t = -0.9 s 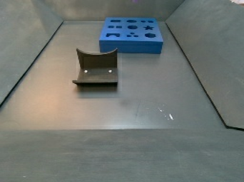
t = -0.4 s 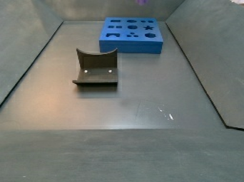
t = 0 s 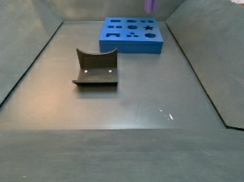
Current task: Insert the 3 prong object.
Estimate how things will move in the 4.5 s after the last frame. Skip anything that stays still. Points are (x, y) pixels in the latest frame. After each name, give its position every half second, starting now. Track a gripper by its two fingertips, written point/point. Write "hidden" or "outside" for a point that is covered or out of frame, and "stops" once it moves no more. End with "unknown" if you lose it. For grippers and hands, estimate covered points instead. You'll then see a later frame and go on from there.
purple three-prong peg: (151, 3) (143, 4) (136, 6) (133, 11) (134, 11) (135, 11) (135, 13) (133, 16) (132, 20) (132, 25)
robot gripper: outside outside outside (128, 1)/(140, 3) (130, 1)/(141, 3) (132, 0)/(143, 3) (131, 3)/(142, 5) (129, 5)/(140, 8) (128, 10)/(139, 13) (128, 16)/(139, 19)

